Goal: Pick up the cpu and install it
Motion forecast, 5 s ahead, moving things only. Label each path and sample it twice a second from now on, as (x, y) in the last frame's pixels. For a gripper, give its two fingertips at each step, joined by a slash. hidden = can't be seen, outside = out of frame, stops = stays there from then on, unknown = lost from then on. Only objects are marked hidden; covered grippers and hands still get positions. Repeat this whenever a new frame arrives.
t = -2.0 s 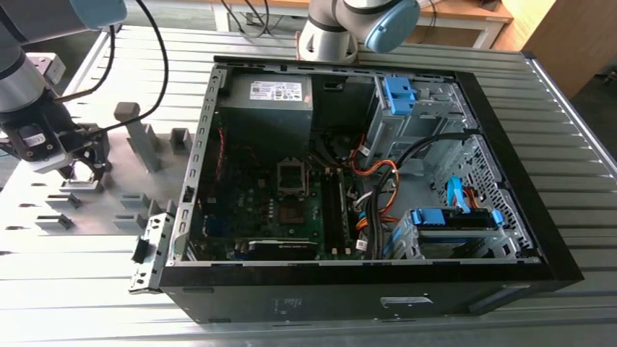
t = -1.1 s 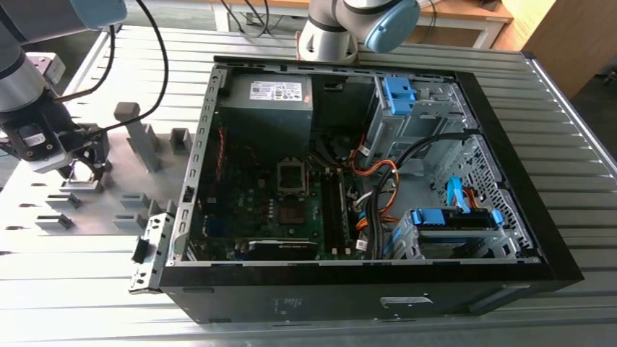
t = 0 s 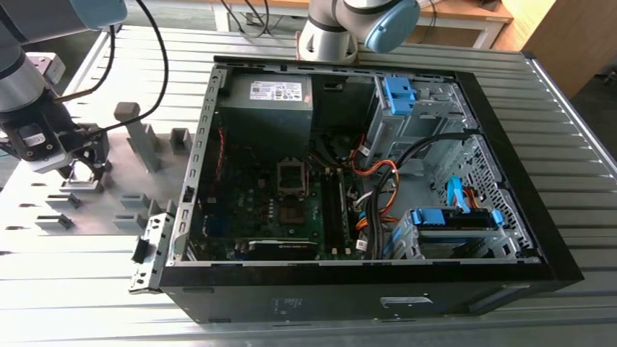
square silver CPU chip: (83, 174) (83, 174) (83, 174) (83, 174) (82, 173) (81, 171) (79, 169) (77, 166) (74, 163) (72, 161) (69, 158)
gripper: (105, 178)/(76, 180) (103, 179)/(79, 180) (103, 179)/(79, 180) (103, 179)/(79, 180) (102, 178)/(78, 179) (101, 177)/(76, 178) (99, 175)/(75, 176) (96, 171)/(72, 173) (93, 168)/(68, 169) stops

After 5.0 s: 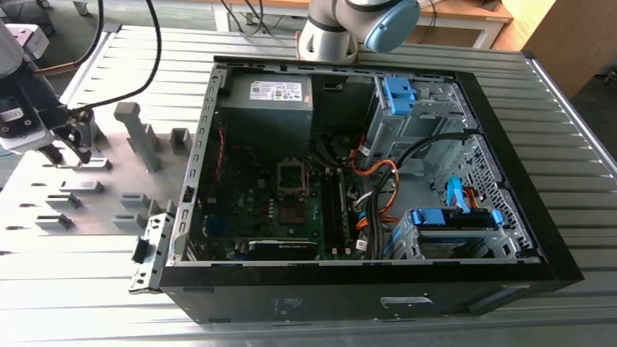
square silver CPU chip: (69, 158) (66, 154) (63, 150) (59, 145) (54, 140) (49, 134) (44, 127) (38, 121) (31, 113) (25, 106) (23, 102)
gripper: (91, 165)/(65, 166) (89, 163)/(63, 164) (86, 158)/(59, 159) (81, 152)/(54, 153) (76, 147)/(49, 148) (72, 141)/(43, 142) (67, 135)/(38, 136) (61, 128)/(32, 129) (55, 121)/(25, 122) (50, 114)/(19, 115) (47, 110)/(15, 110)

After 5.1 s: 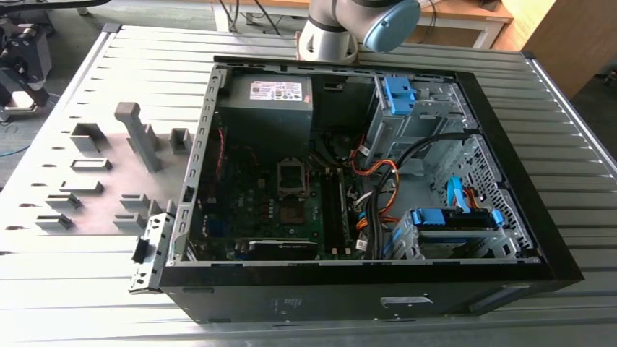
square silver CPU chip: (22, 101) (26, 101) (30, 101) (34, 101) (39, 101) (48, 102) (57, 102) (66, 102) (75, 102) (84, 103) (92, 103)
gripper: (47, 110)/(15, 110) (47, 109)/(15, 110) (49, 109)/(17, 110) (56, 110)/(24, 110) (64, 110)/(33, 110) (73, 110)/(41, 110) (81, 110)/(50, 111) (90, 110)/(59, 111) (99, 110)/(68, 111) (108, 110)/(77, 111) (115, 110)/(85, 111)

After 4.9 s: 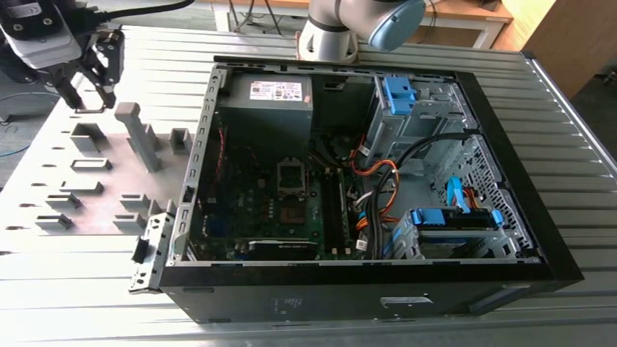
square silver CPU chip: (91, 103) (95, 103) (95, 101) (92, 96) (92, 93) (96, 93) (103, 93) (111, 93) (120, 94) (132, 94) (144, 95)
gripper: (114, 110)/(83, 111) (118, 110)/(88, 111) (117, 108)/(86, 108) (115, 103)/(83, 104) (114, 101)/(82, 101) (118, 101)/(87, 101) (126, 101)/(95, 101) (133, 101)/(102, 101) (142, 101)/(111, 101) (153, 101)/(123, 102) (165, 101)/(134, 102)

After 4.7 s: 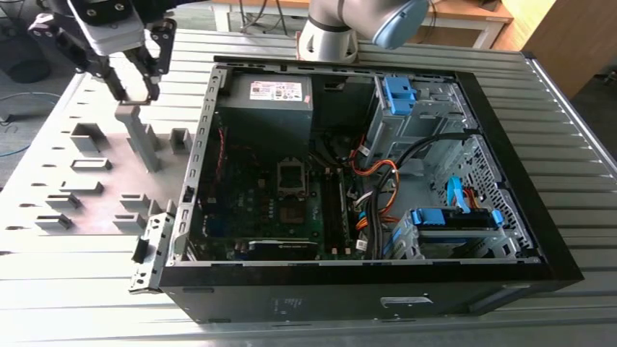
square silver CPU chip: (137, 94) (149, 95) (161, 96) (174, 96) (187, 97) (201, 97) (214, 98) (224, 98) (236, 98) (249, 99) (262, 99)
gripper: (158, 101)/(127, 102) (170, 101)/(139, 102) (181, 101)/(151, 102) (195, 102)/(165, 102) (208, 102)/(178, 102) (220, 102)/(191, 103) (232, 102)/(202, 103) (243, 102)/(214, 103) (254, 103)/(225, 103) (265, 103)/(236, 103) (277, 103)/(248, 103)

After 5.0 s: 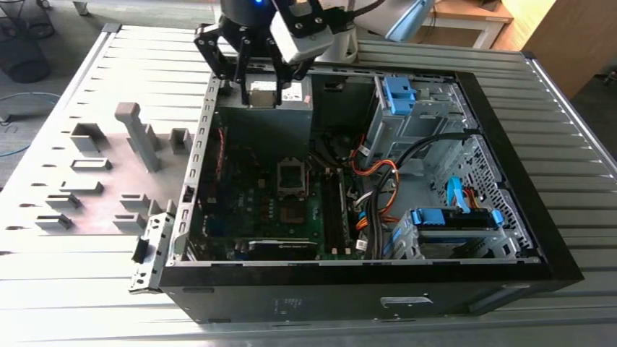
square silver CPU chip: (262, 99) (273, 100) (284, 100) (295, 100) (306, 101) (310, 102) (311, 102) (311, 102) (312, 106) (312, 109) (311, 111)
gripper: (277, 103)/(248, 103) (289, 103)/(260, 104) (300, 103)/(272, 104) (311, 103)/(284, 104) (320, 104)/(293, 104) (325, 104)/(297, 104) (325, 104)/(298, 104) (326, 104)/(298, 105) (326, 107)/(298, 107) (326, 112)/(298, 112) (327, 115)/(299, 115)

